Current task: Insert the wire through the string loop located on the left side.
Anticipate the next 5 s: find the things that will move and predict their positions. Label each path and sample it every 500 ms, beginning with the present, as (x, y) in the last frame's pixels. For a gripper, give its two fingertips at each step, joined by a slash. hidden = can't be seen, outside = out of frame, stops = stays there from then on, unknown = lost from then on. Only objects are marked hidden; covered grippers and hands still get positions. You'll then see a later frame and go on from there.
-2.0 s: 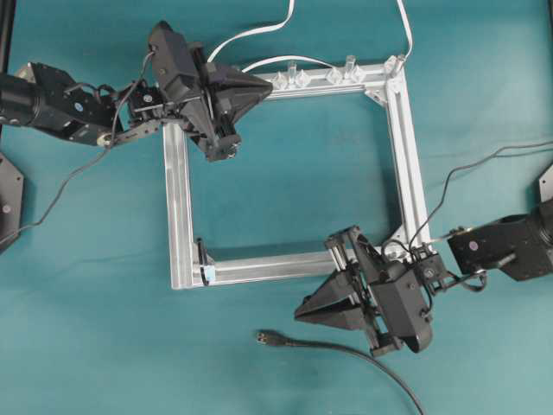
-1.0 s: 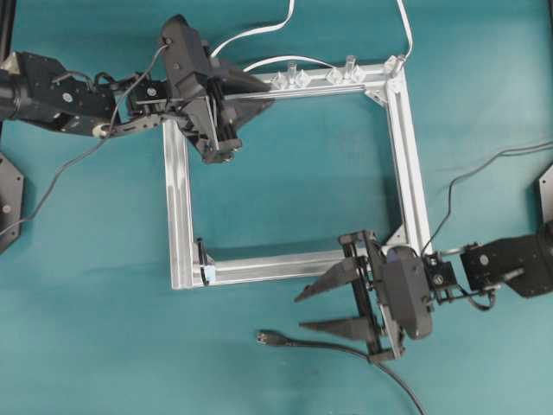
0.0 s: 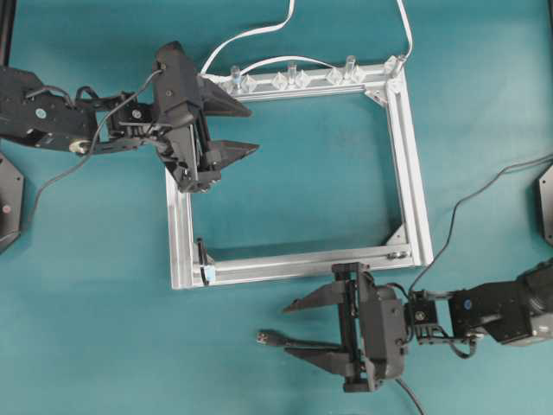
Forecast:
black USB cable: (347, 350) (347, 350) (347, 350) (347, 350) (347, 350) (347, 351) (346, 354) (351, 351) (359, 345) (366, 334) (376, 312)
robot's left gripper: (248, 108)/(259, 152) (247, 113)/(257, 157) (244, 120)/(253, 164) (244, 122)/(253, 167) (245, 129)/(253, 174) stops
robot's right gripper: (290, 360)/(287, 312) (289, 354)/(288, 308) (290, 368)/(287, 320) (287, 373)/(284, 326) (302, 369)/(299, 326) (302, 367)/(300, 331) (300, 358)/(300, 351) (299, 357)/(298, 350) (302, 353)/(301, 345) (297, 335)/(296, 327) (303, 309)/(302, 302)

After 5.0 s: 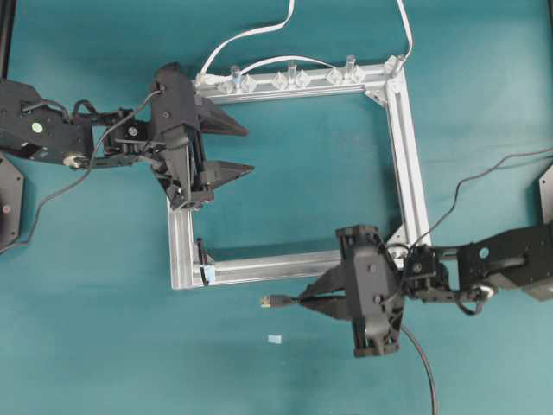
black USB cable: (377, 311) (383, 303) (384, 299) (386, 289) (389, 280) (389, 280) (389, 280) (389, 280) (368, 284) (351, 285) (343, 282)
robot's left gripper: (245, 129)/(253, 174) (244, 130)/(252, 175) (244, 134)/(251, 180) (237, 135)/(244, 181) (219, 137)/(226, 183) (206, 155)/(209, 202) (200, 160)/(203, 207) (200, 160)/(203, 207) (200, 160)/(202, 207) (192, 171)/(193, 218) (185, 184)/(184, 231)
robot's right gripper: (303, 308)/(302, 300) (305, 295)/(305, 287) (304, 290)/(303, 283) (301, 267)/(300, 259) (303, 265)/(302, 258) (303, 265)/(302, 258) (303, 265)/(302, 257) (303, 265)/(302, 258) (280, 270)/(280, 263) (263, 274)/(263, 267) (250, 265)/(250, 258)

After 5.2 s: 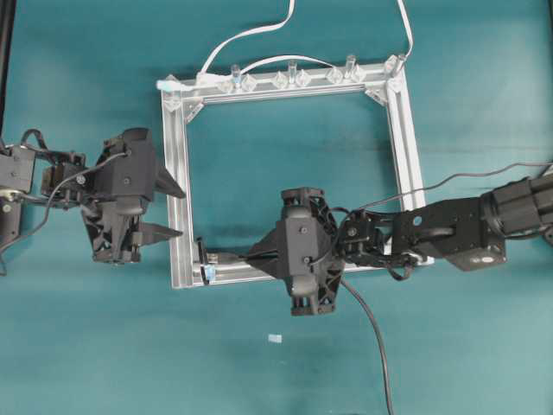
black USB cable: (341, 280) (332, 281) (321, 283) (317, 282) (313, 281) stops
robot's left gripper: (182, 192)/(179, 239) (178, 202)/(173, 249) (171, 212)/(164, 259) (168, 221)/(159, 268) (168, 222)/(159, 269) (168, 223)/(159, 269) (168, 226)/(158, 273) (177, 238)/(165, 286) (192, 236)/(180, 291) (201, 235)/(190, 289) (199, 247)/(194, 277)
robot's right gripper: (247, 264)/(247, 257) (237, 268)/(237, 260) (227, 271)/(227, 264) (222, 265)/(222, 258) (219, 265)/(219, 258) (210, 268)/(210, 260) stops

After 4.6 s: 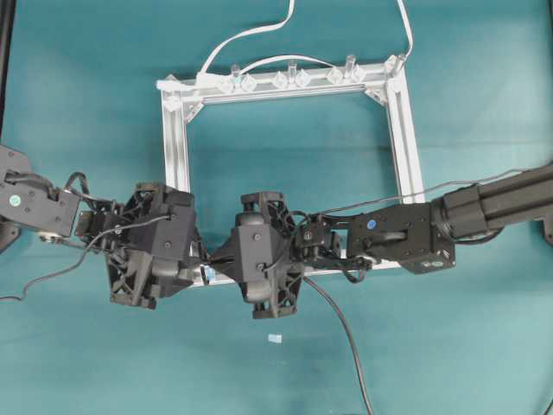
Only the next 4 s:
black USB cable: (308, 282) (308, 281) (308, 280) (308, 282) (303, 286) (300, 308) (297, 328) (292, 337) (289, 341)
robot's left gripper: (201, 235)/(190, 289) (197, 254)/(195, 271) (197, 253)/(195, 270) (197, 253)/(195, 270) (193, 252)/(191, 269) (142, 241)/(139, 259) (121, 236)/(118, 254) (100, 247)/(98, 264) (99, 253)/(97, 270)
robot's right gripper: (210, 268)/(210, 261) (209, 268)/(209, 260) (209, 267)/(209, 259) (210, 278)/(209, 252) (211, 297)/(208, 238) stops

